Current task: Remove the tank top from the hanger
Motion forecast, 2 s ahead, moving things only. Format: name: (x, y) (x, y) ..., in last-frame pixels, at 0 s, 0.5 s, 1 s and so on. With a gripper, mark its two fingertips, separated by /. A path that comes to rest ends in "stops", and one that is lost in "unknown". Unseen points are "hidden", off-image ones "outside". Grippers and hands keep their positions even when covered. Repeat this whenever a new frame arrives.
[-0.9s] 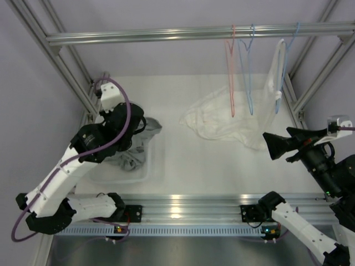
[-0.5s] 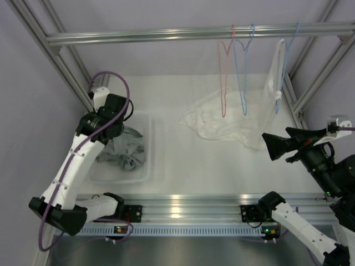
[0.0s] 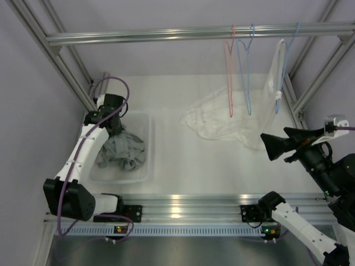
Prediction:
robot's left gripper: (111, 134)/(113, 133) (106, 147)/(124, 141) (83, 127)/(105, 116) (59, 160)/(84, 150) (63, 165)/(88, 155)
robot's right gripper: (263, 133)/(285, 127) (262, 134)/(284, 128) (260, 129)/(284, 124) (285, 136)/(315, 138) (285, 141)/(314, 142)

